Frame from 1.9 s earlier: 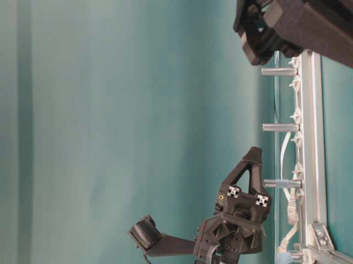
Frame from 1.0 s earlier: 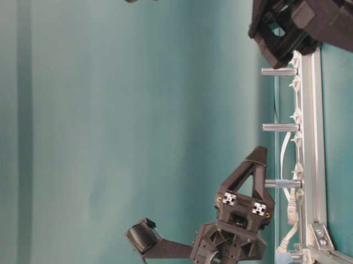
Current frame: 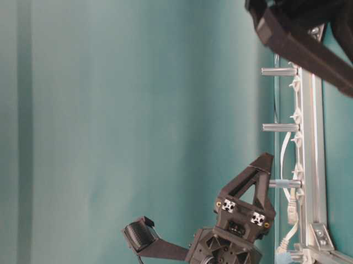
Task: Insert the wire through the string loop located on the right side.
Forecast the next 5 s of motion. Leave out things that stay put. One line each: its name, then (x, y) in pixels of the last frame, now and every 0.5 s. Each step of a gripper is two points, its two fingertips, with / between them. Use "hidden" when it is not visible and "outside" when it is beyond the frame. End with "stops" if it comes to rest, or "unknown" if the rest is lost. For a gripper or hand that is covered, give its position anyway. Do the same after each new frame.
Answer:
left gripper: (270, 154)/(268, 155) (271, 153)/(269, 154) (272, 153)/(270, 153) (273, 152)/(271, 153) (274, 152)/(272, 152) (275, 152)/(272, 152) (275, 152)/(272, 153) (277, 154)/(275, 154) (280, 155)/(277, 155) (284, 157)/(281, 157) (288, 159)/(286, 159)

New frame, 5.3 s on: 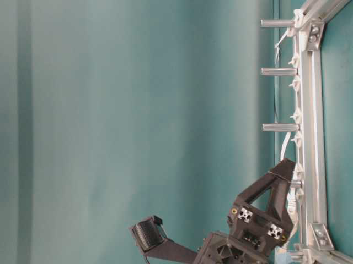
left gripper: (291, 160)/(288, 161) (291, 160)/(288, 161) (291, 160)/(288, 161) (291, 160)/(288, 161) (291, 160)/(288, 161) (291, 160)/(288, 161) (291, 160)/(288, 161) (285, 154)/(282, 155) (285, 120)/(282, 120) (332, 108)/(319, 113) (352, 99)/(345, 107)

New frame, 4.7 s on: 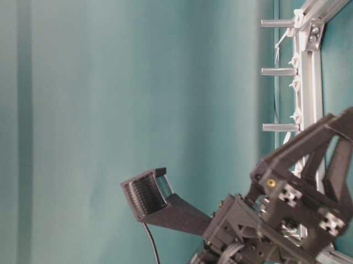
left gripper: (352, 108)/(334, 116) (352, 92)/(352, 99) (352, 48)/(352, 62) outside outside outside outside outside outside outside outside

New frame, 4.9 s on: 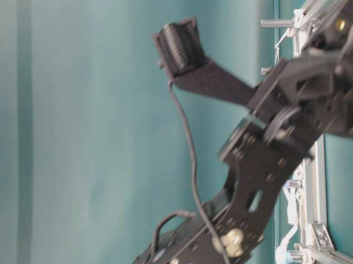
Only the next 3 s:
left gripper: outside (352, 112)/(352, 116) (352, 174)/(352, 172) outside outside outside outside

